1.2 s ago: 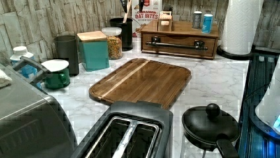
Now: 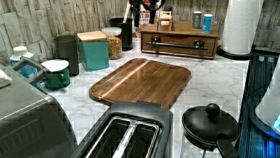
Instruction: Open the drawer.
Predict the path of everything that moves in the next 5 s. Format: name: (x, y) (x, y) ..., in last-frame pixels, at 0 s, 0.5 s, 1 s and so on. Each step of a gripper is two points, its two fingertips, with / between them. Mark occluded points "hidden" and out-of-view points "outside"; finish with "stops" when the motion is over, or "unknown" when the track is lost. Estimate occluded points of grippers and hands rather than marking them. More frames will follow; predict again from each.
wooden drawer with metal handle: (178, 40) (178, 40) (178, 40) (178, 40) (178, 40) (178, 40) (178, 40) (178, 40) (178, 42) (177, 46) (175, 52)
black robot gripper: (136, 27)/(151, 25) (148, 30)/(156, 26) (169, 36)/(174, 29) (173, 42)/(177, 34) (175, 48)/(178, 39) (173, 54)/(177, 44) (172, 58)/(176, 47) (172, 60)/(175, 49) (171, 63)/(174, 52) (169, 69)/(172, 57) (165, 77)/(169, 64)

